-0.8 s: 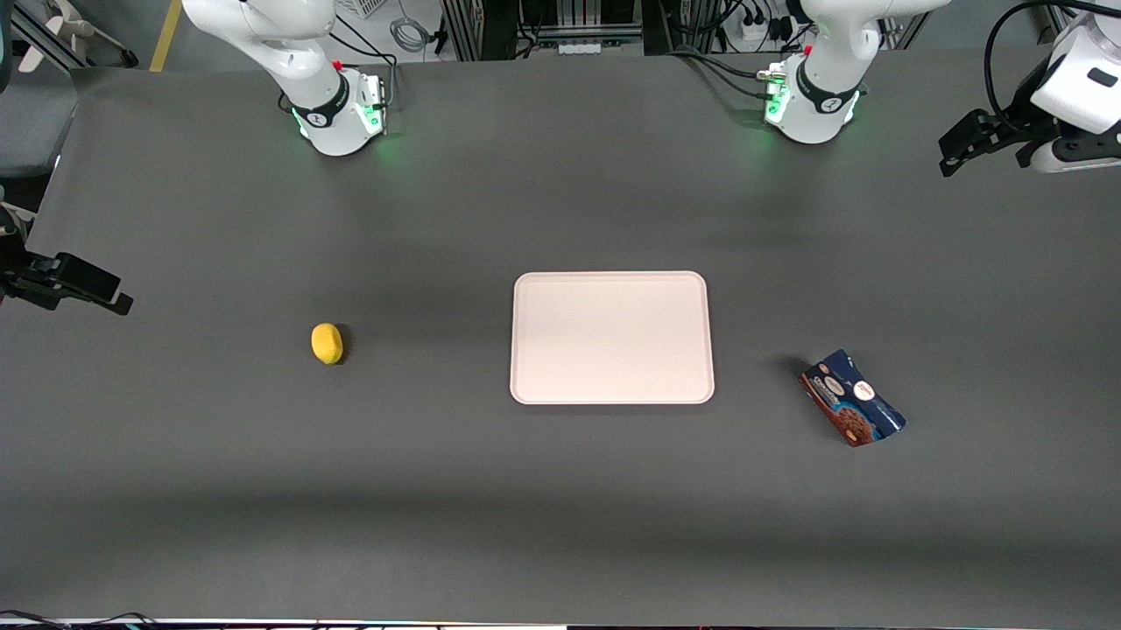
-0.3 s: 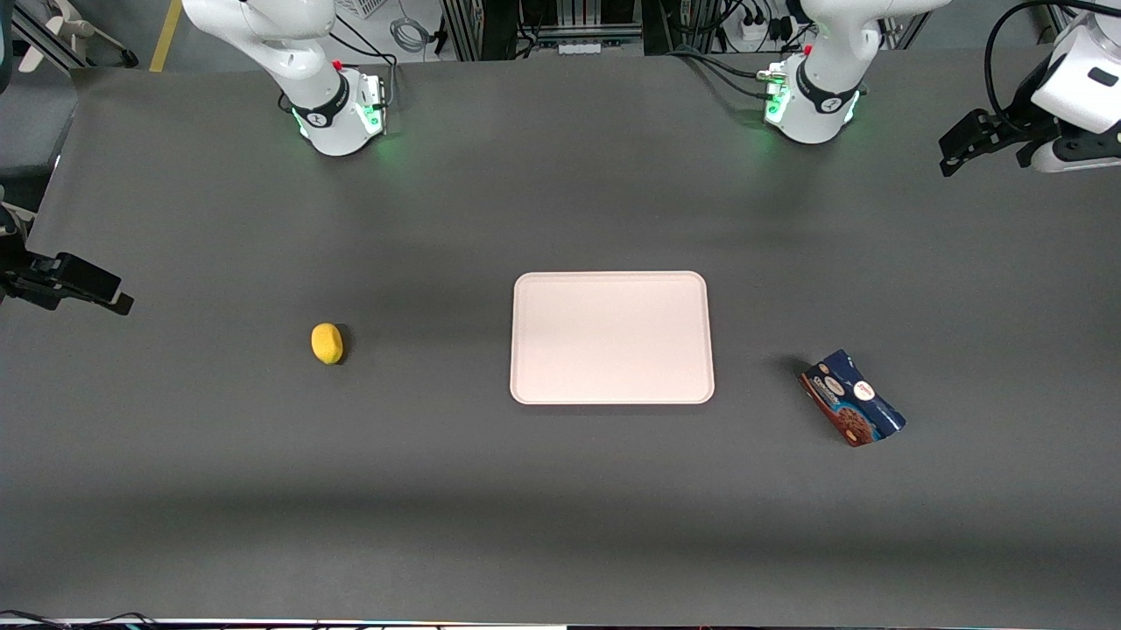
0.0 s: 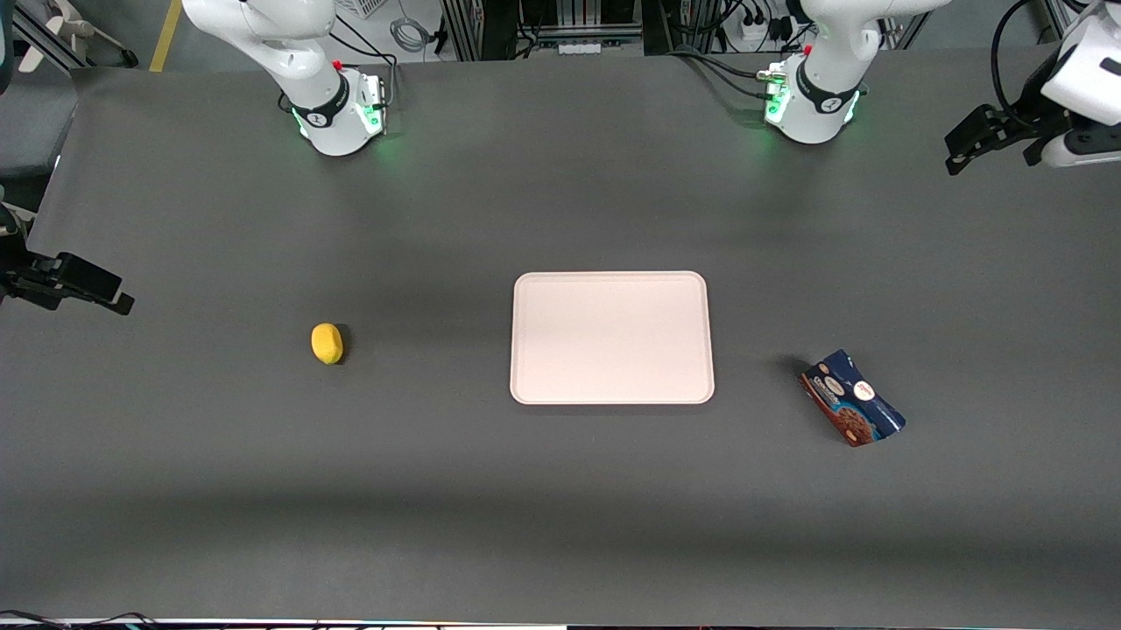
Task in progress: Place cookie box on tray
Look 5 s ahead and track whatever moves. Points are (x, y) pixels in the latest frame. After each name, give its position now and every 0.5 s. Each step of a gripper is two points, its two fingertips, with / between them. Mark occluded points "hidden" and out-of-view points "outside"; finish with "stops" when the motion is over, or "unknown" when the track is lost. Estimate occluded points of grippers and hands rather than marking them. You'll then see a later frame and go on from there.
blue cookie box: (853, 397) (853, 397) (853, 397) (853, 397) (853, 397) (855, 398) (859, 384) (811, 320) (709, 317) (693, 336) (692, 340)
right gripper: (948, 161)/(953, 173) (958, 193)/(963, 205) (920, 311)/(927, 324) (890, 358)/(885, 378) (866, 394)/(850, 420) (865, 389)/(847, 412) (871, 374)/(853, 396) (826, 312)/(804, 323) (720, 320)/(695, 320) (706, 336)/(679, 336) (709, 338)/(676, 340)

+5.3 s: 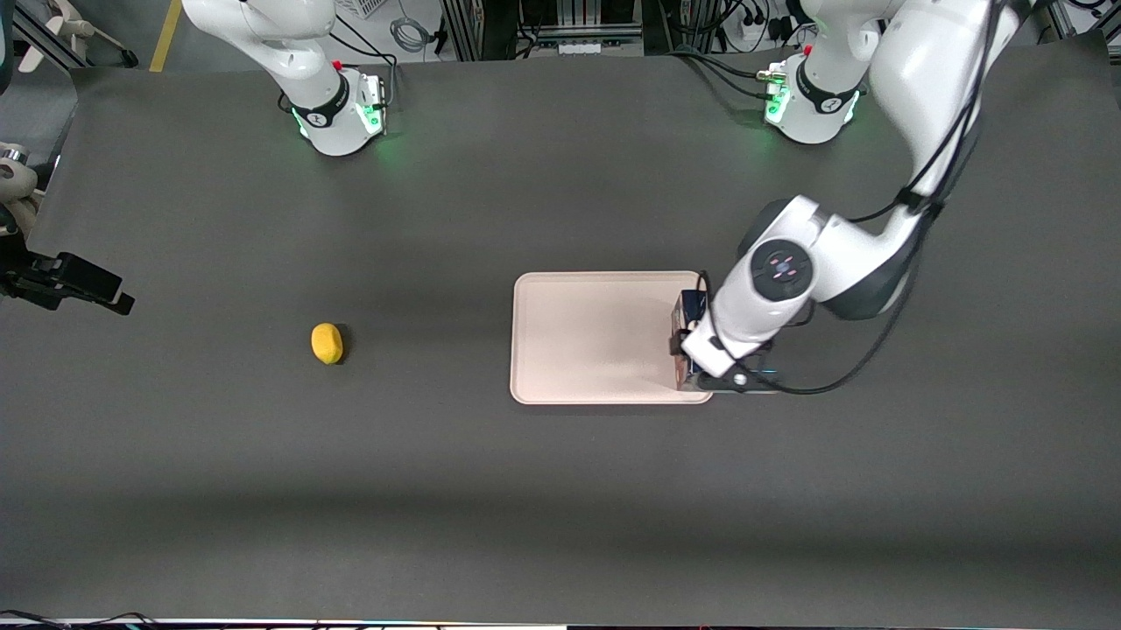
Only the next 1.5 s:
right gripper: (713, 340)/(674, 343) (839, 262)/(826, 271) (939, 173)/(946, 187) (937, 171)/(944, 185)

